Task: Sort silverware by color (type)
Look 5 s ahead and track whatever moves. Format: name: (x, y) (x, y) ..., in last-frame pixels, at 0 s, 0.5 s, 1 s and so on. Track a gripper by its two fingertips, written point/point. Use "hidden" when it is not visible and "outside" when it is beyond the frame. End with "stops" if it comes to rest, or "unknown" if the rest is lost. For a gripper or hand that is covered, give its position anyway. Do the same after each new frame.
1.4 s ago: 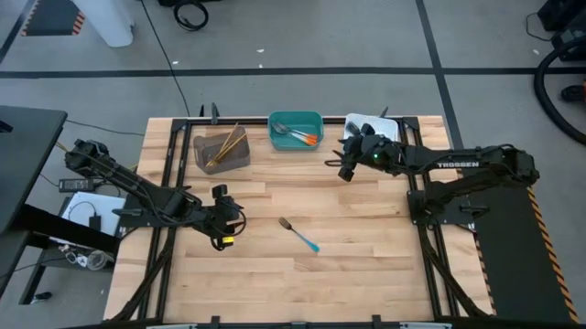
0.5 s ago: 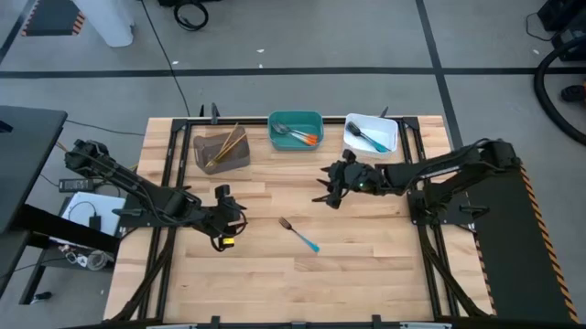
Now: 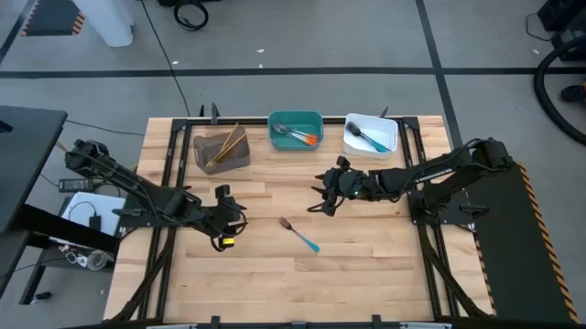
robot's right gripper: (312, 187)/(315, 177) (296, 199)/(299, 188) (291, 205)/(294, 195) (291, 213)/(294, 202) (291, 218)/(294, 208) (283, 223)/(286, 212) (278, 223)/(281, 213) (276, 226)/(279, 215) (279, 221)/(282, 210) (279, 225)/(283, 215) (284, 229)/(288, 220)

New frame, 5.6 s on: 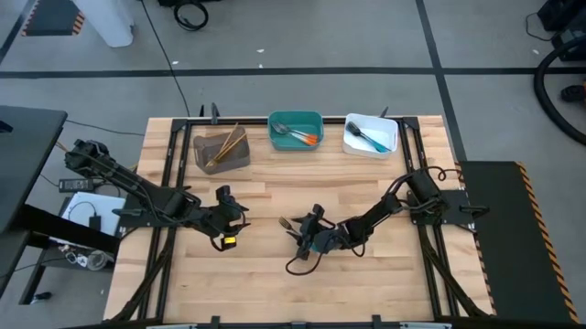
fork with teal handle: (299, 235) (299, 235) (299, 235) (299, 235) (297, 234) (297, 229) (299, 220) (303, 208) (314, 195) (325, 180) (336, 166)
robot's right gripper: (287, 232)/(292, 220) (287, 234)/(292, 224) (289, 234)/(293, 227) (289, 233)/(289, 233) (289, 232)/(289, 231) (288, 227)/(288, 227) (289, 217)/(290, 216) (293, 207)/(293, 206) (305, 192)/(305, 192) (316, 181)/(316, 180) (328, 161)/(328, 161)

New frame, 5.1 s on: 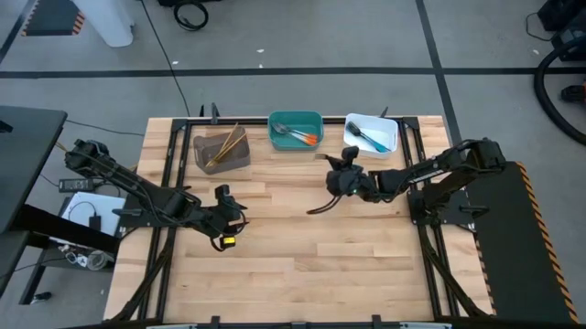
fork with teal handle: (339, 163) (351, 152) (363, 141) (367, 132) (372, 130) (373, 133) (372, 135) (371, 137) stops
robot's left gripper: (247, 210)/(248, 222) (247, 210)/(248, 222) (247, 209)/(249, 222) (247, 209)/(249, 222) (247, 209)/(249, 222) (247, 209)/(249, 222) (248, 209)/(250, 222) (248, 209)/(250, 222) (244, 203)/(247, 216) (240, 195)/(242, 206) (233, 188)/(235, 196)
robot's right gripper: (330, 159)/(330, 158) (339, 148)/(339, 148) (353, 131)/(354, 131) (358, 121)/(358, 121) (364, 120)/(364, 120) (366, 126)/(366, 126) (365, 130)/(365, 129) (364, 133)/(367, 129) (360, 127)/(365, 123) (357, 133)/(361, 128) (362, 132)/(366, 127)

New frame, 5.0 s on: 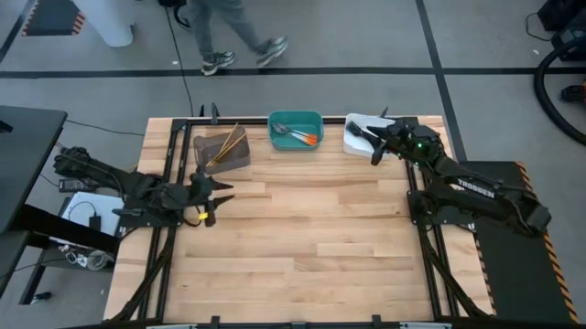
robot's right gripper: (362, 132)/(366, 127) (371, 137)/(374, 132) (378, 144)/(382, 139) (371, 153)/(374, 148) stops

